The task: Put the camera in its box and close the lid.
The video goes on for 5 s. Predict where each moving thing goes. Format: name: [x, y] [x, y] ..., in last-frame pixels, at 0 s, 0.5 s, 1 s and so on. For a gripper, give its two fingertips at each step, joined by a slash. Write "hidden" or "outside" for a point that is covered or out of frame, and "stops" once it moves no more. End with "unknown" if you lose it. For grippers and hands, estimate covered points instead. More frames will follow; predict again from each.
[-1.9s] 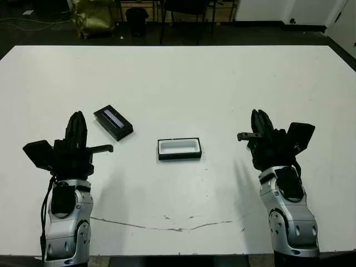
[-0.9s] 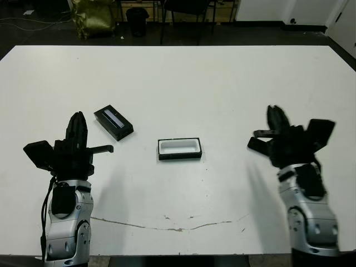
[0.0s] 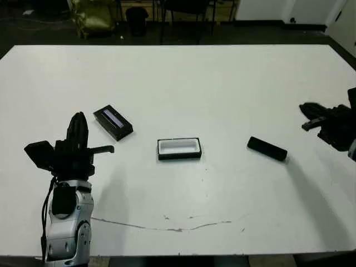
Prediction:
right gripper: [299, 106]/[305, 103] [291, 125]/[295, 121] [296, 121]/[300, 118] [286, 130]/[295, 119] [277, 141]/[285, 128] [273, 143]/[276, 137] [268, 151]/[275, 137] [265, 157]/[275, 137] [265, 161]/[276, 138] [264, 163]/[276, 143] [264, 161]/[275, 143]

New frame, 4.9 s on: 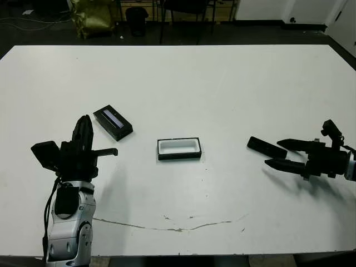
slim black camera: [267, 149] [265, 150] [264, 148] [261, 121] [226, 117] [188, 123] [181, 136] [179, 143] stops
right gripper: [264, 161]/[276, 142] [265, 159]/[271, 148] [265, 157]/[270, 146] [261, 132]/[267, 120] [228, 128]/[231, 115] [194, 133]/[194, 118] [187, 146]/[186, 130] [186, 151]/[184, 136] stops

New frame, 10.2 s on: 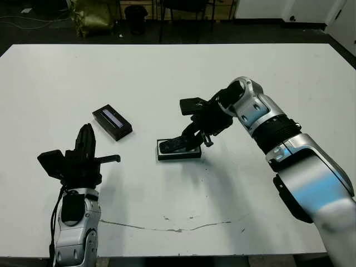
right gripper: [185, 150]/[181, 136] [186, 151]/[182, 137] [187, 162]/[179, 141] [188, 164]/[175, 134] [188, 138]/[184, 101] [190, 106]/[200, 73] [189, 105]/[201, 89] [183, 116]/[186, 111] [184, 127]/[187, 122] [180, 140]/[182, 135] [179, 142]/[181, 137]

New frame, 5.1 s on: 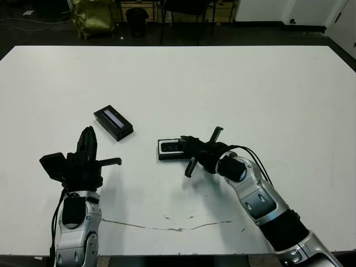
left gripper: [87, 127]/[91, 126] [82, 123]/[86, 122] [76, 118]/[81, 117] [76, 105]/[81, 104] [84, 77]/[89, 78] [88, 48]/[93, 51] [87, 66]/[91, 71] [93, 88]/[95, 94] [96, 98]/[95, 104] [95, 102]/[92, 108] [96, 106]/[93, 111]
right gripper: [179, 141]/[181, 136] [211, 127]/[215, 124] [244, 113]/[249, 111] [263, 109]/[270, 109] [263, 119]/[269, 119] [264, 119]/[270, 118] [267, 117]/[273, 116] [269, 119]/[275, 118] [269, 123]/[275, 122] [269, 126]/[274, 126] [268, 126]/[274, 126]

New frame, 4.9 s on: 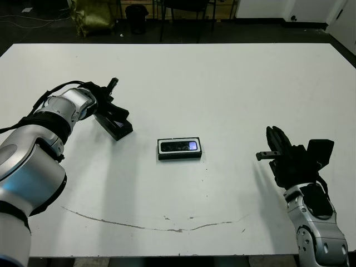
black box lid: [113, 122] [113, 122] [113, 122] [113, 122] [127, 137] [134, 143] [138, 145] stops
left gripper: [95, 104]/[92, 110] [98, 110]/[95, 115] [101, 116]/[98, 120] [103, 120]/[100, 124] [118, 144]/[116, 148] [129, 151]/[126, 156] [136, 151]/[132, 156] [130, 126]/[126, 132] [119, 93]/[116, 99] [109, 68]/[106, 74] [106, 96]/[102, 103]
right gripper: [268, 126]/[274, 126] [268, 126]/[273, 126] [267, 126]/[273, 126] [267, 128]/[273, 128] [267, 129]/[273, 129] [267, 130]/[272, 129] [266, 131]/[271, 130] [263, 132]/[269, 131] [261, 133]/[266, 133] [259, 135]/[264, 134] [258, 135]/[264, 134]

